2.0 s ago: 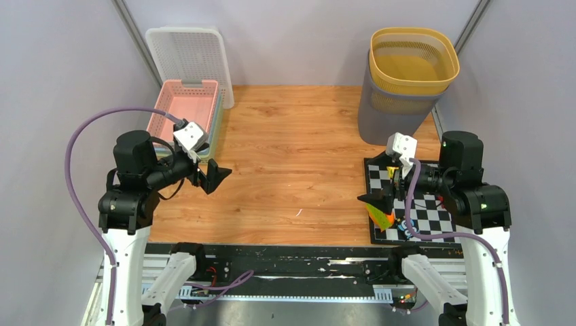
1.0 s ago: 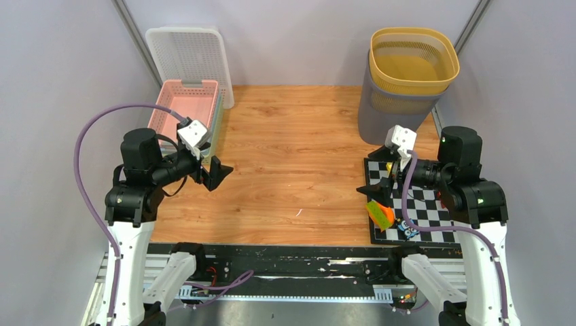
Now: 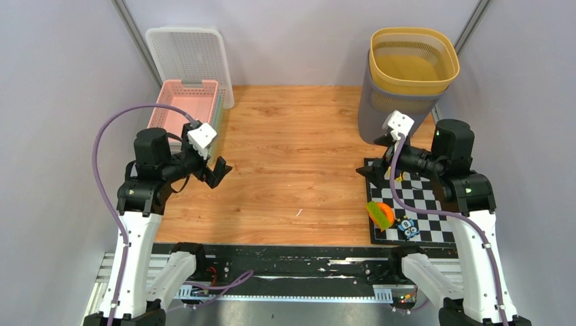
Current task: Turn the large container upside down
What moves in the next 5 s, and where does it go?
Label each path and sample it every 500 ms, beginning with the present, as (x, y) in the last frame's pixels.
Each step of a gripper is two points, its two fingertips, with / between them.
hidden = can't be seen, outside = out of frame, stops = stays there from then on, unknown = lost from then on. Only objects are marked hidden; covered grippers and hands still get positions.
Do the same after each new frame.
robot's left gripper: (212, 144)/(232, 166) (219, 151)/(237, 174) stops
robot's right gripper: (357, 168)/(373, 142) (371, 136)/(397, 118) (380, 88)/(411, 76) (371, 68)/(398, 62) (368, 73)/(390, 68) (375, 70)/(385, 68) (379, 68)/(380, 68) (381, 69)/(382, 69) (381, 69)/(381, 68) (384, 63)/(384, 63) (386, 59)/(386, 59)

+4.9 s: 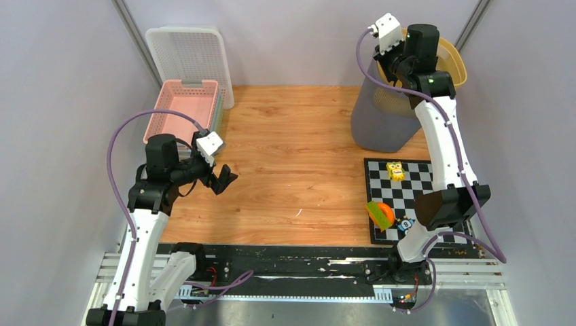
yellow mesh bin: (412, 81) (402, 86) (401, 86) (401, 86) (401, 86) (397, 86) (398, 86) (400, 86) (405, 86) (422, 73) (430, 65)
grey mesh bin: (400, 100) (394, 105) (392, 104) (392, 104) (392, 104) (389, 103) (391, 103) (392, 104) (395, 104) (410, 91) (418, 83)
robot's right gripper: (385, 61)/(386, 61) (376, 51)/(376, 51) (360, 62)/(384, 43) (353, 90)/(373, 74) (359, 96)/(375, 83) (365, 93)/(366, 93) (367, 93)/(370, 91) (373, 87)/(373, 87) (378, 83)/(379, 83) (395, 68)/(396, 68) (400, 62)/(401, 61)

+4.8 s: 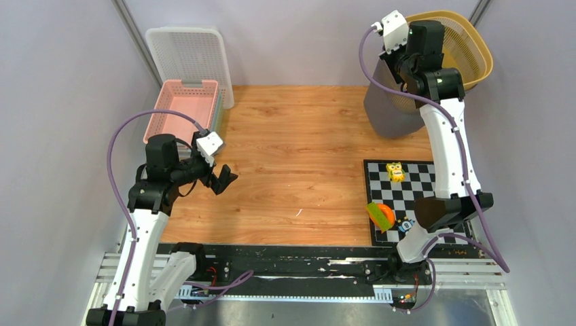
yellow mesh bin: (430, 66) (429, 63) (431, 67) (437, 72) (449, 59) (466, 32) (468, 25) (423, 54) (351, 100) (307, 131) (297, 142)
grey mesh bin: (418, 85) (418, 81) (419, 85) (425, 91) (425, 95) stops
robot's right gripper: (400, 63)/(401, 63) (398, 62)/(399, 61) (401, 63)/(402, 63) (406, 59)/(407, 58) (407, 49)/(407, 49) (415, 23)/(416, 23) (441, 8)/(442, 8) (372, 43)/(373, 43) (323, 81)/(324, 81) (302, 97)/(302, 97) (297, 104)/(298, 104)

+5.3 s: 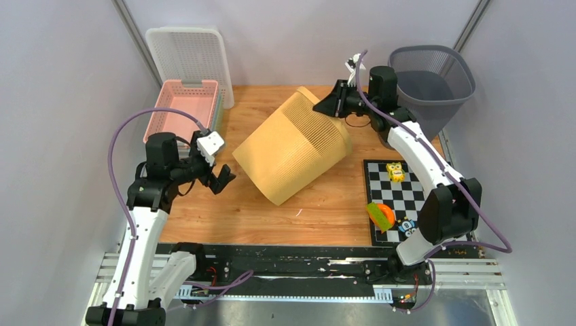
yellow mesh bin: (294, 146) (292, 157) (293, 157) (294, 156) (292, 152) (291, 147) (290, 144) (282, 142) (274, 140) (276, 136) (284, 134)
robot's left gripper: (218, 152)/(236, 175) (223, 163)/(238, 185) (241, 171)/(250, 190) (245, 169)/(254, 183) (246, 166)/(256, 175) (244, 155)/(255, 160) (244, 146)/(254, 150) (240, 129)/(251, 136) (240, 120)/(251, 129) (245, 118)/(257, 128) (252, 121)/(266, 132)
robot's right gripper: (313, 108)/(315, 107) (316, 122)/(326, 119) (328, 119)/(341, 111) (322, 132)/(332, 124) (322, 131)/(331, 123) (321, 126)/(331, 120) (322, 124)/(332, 119) (318, 125)/(327, 123) (314, 128)/(323, 127) (321, 129)/(329, 129) (323, 145)/(330, 146)

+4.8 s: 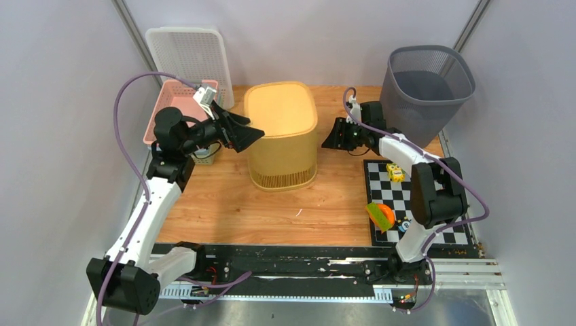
yellow mesh bin: (282, 134) (287, 133) (287, 133) (287, 133) (287, 133) (290, 130) (305, 115) (315, 101) stops
grey mesh bin: (423, 95) (423, 95) (423, 95) (423, 95) (423, 95) (423, 95) (423, 95) (423, 95) (426, 94) (449, 59) (403, 57)
robot's left gripper: (250, 120)/(264, 131) (253, 121)/(267, 132) (240, 119)/(259, 134) (231, 134)/(250, 156) (243, 145)/(259, 167) (252, 140)/(270, 159) (273, 130)/(291, 146) (283, 115)/(302, 129) (279, 102)/(298, 119) (250, 126)/(270, 146) (229, 135)/(251, 154)
robot's right gripper: (322, 145)/(330, 146) (324, 140)/(332, 140) (332, 121)/(348, 114) (376, 84)/(403, 74) (380, 79)/(405, 70) (388, 87)/(400, 82) (387, 86)/(395, 83) (390, 87)/(394, 85) (393, 87)/(393, 87) (418, 60)/(419, 60) (400, 63)/(401, 62)

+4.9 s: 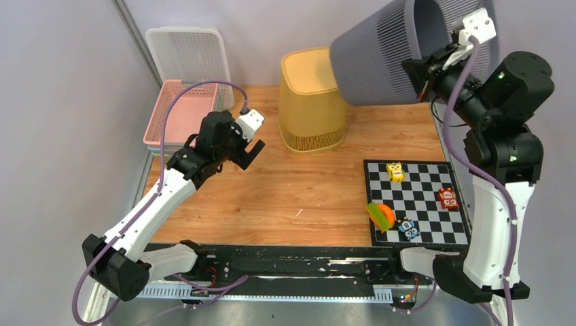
yellow mesh bin: (315, 99) (315, 99) (315, 99) (315, 99) (315, 99) (315, 99) (315, 99) (315, 99) (316, 98) (323, 93) (330, 89)
grey mesh bin: (412, 53) (341, 79) (306, 142) (283, 177) (277, 177) (274, 177) (274, 177) (275, 177) stops
robot's left gripper: (230, 132)/(253, 151) (207, 128)/(232, 144) (167, 102)/(202, 115) (173, 110)/(206, 123) (179, 114)/(212, 127) (184, 116)/(215, 130) (194, 130)/(222, 147) (199, 140)/(225, 160) (203, 142)/(228, 163) stops
robot's right gripper: (404, 60)/(405, 60) (373, 86)/(374, 85) (310, 162)/(310, 161) (288, 209)/(288, 208) (285, 210)/(283, 201) (279, 197)/(276, 164) (317, 96)/(340, 75) (341, 73)/(361, 67) (342, 74)/(354, 72) (349, 69)/(352, 69) (373, 69)/(373, 69)

